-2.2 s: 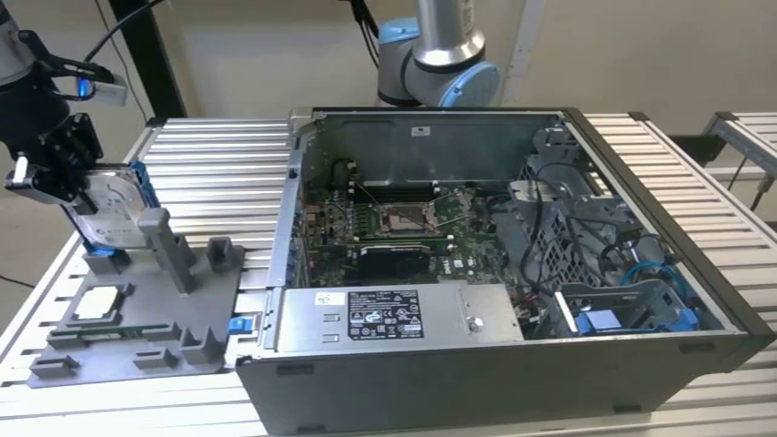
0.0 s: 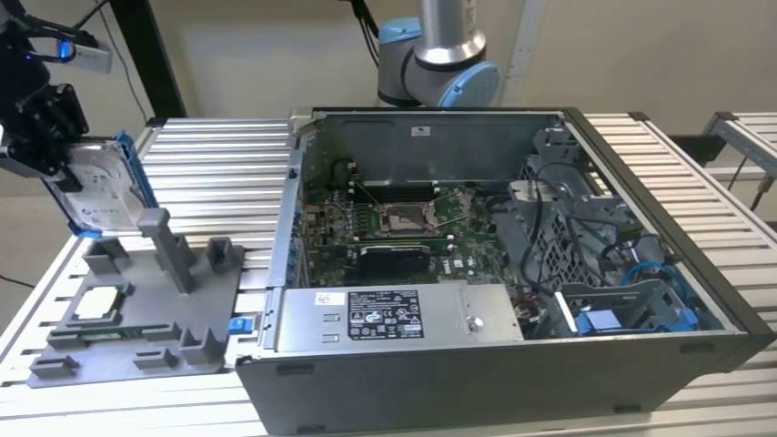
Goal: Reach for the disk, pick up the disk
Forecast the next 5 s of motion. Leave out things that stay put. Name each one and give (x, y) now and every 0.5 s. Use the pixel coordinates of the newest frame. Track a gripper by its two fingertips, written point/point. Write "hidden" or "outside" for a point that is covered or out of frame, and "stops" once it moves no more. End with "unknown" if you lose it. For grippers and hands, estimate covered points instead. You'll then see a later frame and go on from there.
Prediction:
hard disk in blue caddy: (100, 187) (93, 175) (87, 163) (83, 154) (79, 147) (75, 141) (68, 128) (61, 115) (54, 100) (50, 93) (48, 89)
gripper: (80, 186)/(80, 186) (73, 175)/(73, 175) (64, 163)/(64, 163) (59, 155)/(59, 155) (55, 150)/(55, 150) (50, 142)/(50, 142) (42, 130)/(42, 130) (32, 116)/(32, 116) (22, 101)/(22, 101) (13, 89)/(13, 89) (10, 83)/(10, 83)

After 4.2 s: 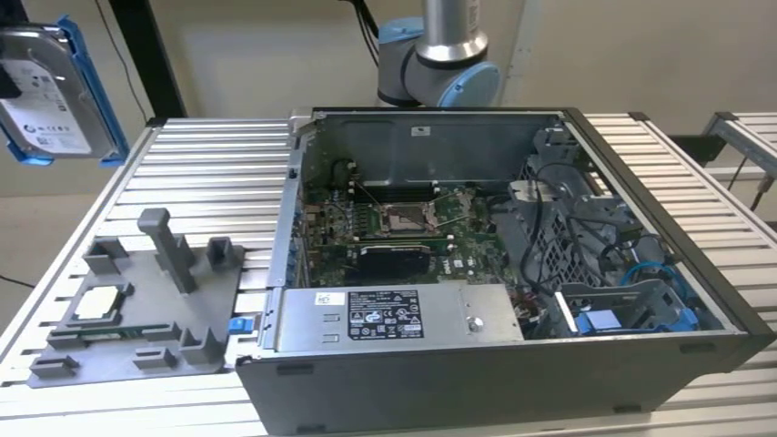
hard disk in blue caddy: (51, 95) (49, 91) (48, 88) (46, 84) (46, 81) (49, 79) (53, 77) (52, 73) (47, 60) (45, 54) (45, 53)
gripper: (19, 96)/(19, 96) (12, 87)/(12, 87) (10, 83)/(10, 83) (10, 83)/(10, 83) (10, 83)/(10, 83) (10, 82)/(10, 82) (18, 81)/(18, 81) (16, 72)/(16, 72) (5, 55)/(5, 55) stops

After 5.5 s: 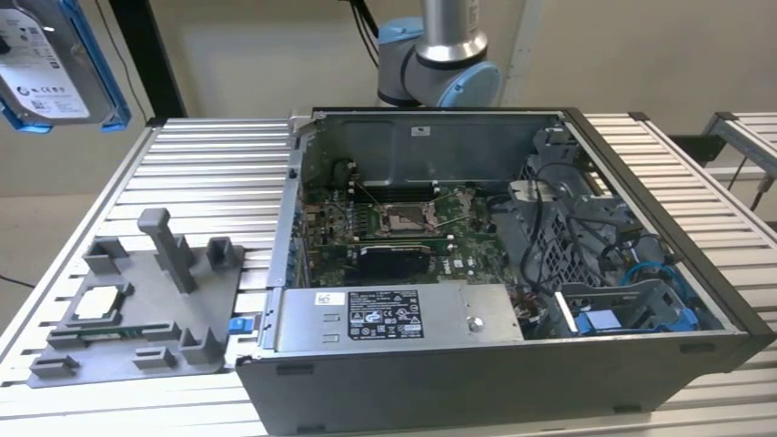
hard disk in blue caddy: (47, 53) (54, 53) (62, 53) (70, 53) (79, 53) (89, 53) (100, 53) (108, 53) (116, 53) (125, 53) (136, 53)
gripper: (8, 53)/(8, 53) (15, 53)/(15, 53) (22, 53)/(22, 53) (29, 53)/(29, 53) (40, 53)/(40, 53) (53, 53)/(53, 53) (65, 53)/(65, 53) (75, 53)/(75, 53) (83, 53)/(83, 53) (93, 53)/(93, 53) (104, 53)/(104, 53)

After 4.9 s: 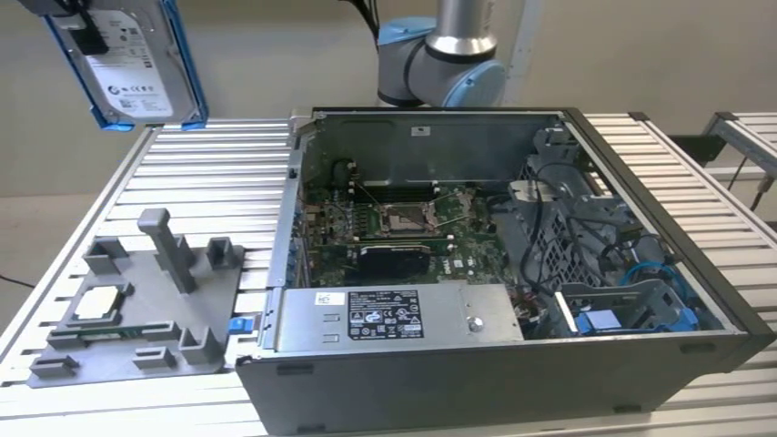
hard disk in blue caddy: (134, 53) (144, 53) (153, 53) (162, 53) (171, 53) (180, 53) (190, 53) (199, 53) (209, 53) (218, 53) (227, 53)
gripper: (102, 53)/(102, 53) (112, 52)/(112, 52) (122, 52)/(122, 52) (132, 52)/(132, 52) (141, 52)/(141, 52) (151, 52)/(151, 52) (161, 52)/(161, 52) (170, 52)/(170, 52) (180, 52)/(180, 52) (191, 51)/(191, 51) (200, 51)/(200, 51)

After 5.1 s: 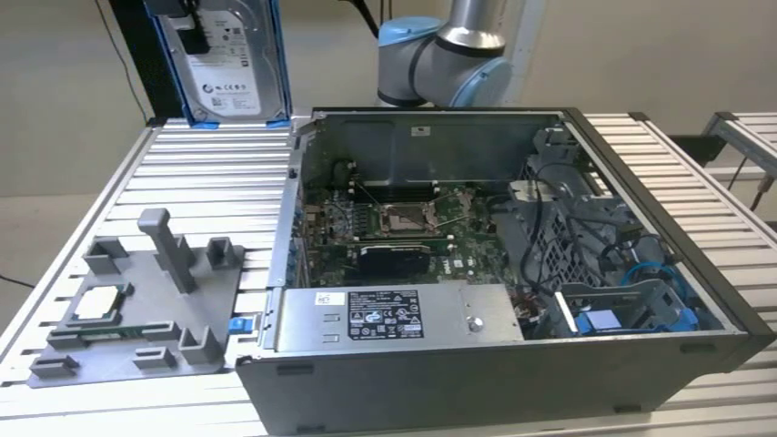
hard disk in blue caddy: (228, 53) (232, 53) (237, 53) (243, 53) (250, 53) (256, 53) (263, 53) (273, 53) (284, 53) (300, 53) (316, 53)
gripper: (202, 51)/(202, 51) (207, 51)/(207, 51) (213, 51)/(213, 51) (220, 51)/(220, 51) (226, 51)/(226, 51) (233, 51)/(233, 51) (240, 51)/(240, 51) (250, 51)/(250, 51) (262, 50)/(262, 50) (278, 50)/(278, 50) (295, 50)/(295, 50)

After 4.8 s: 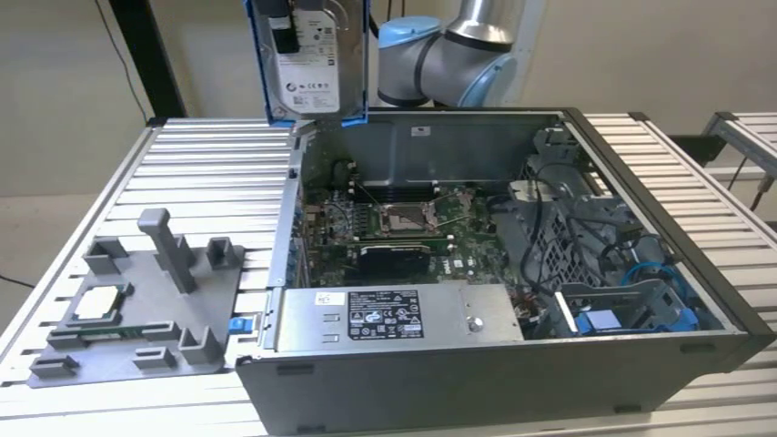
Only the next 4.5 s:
hard disk in blue caddy: (310, 53) (326, 53) (341, 53) (356, 53) (370, 53) (384, 53) (397, 53) (408, 53) (417, 53) (424, 53)
gripper: (288, 50)/(288, 50) (304, 50)/(304, 50) (319, 50)/(319, 50) (334, 49)/(334, 49) (348, 49)/(348, 49) (361, 49)/(361, 49) (374, 49)/(374, 49) (386, 49)/(386, 49) (394, 49)/(394, 49) (400, 49)/(400, 49)

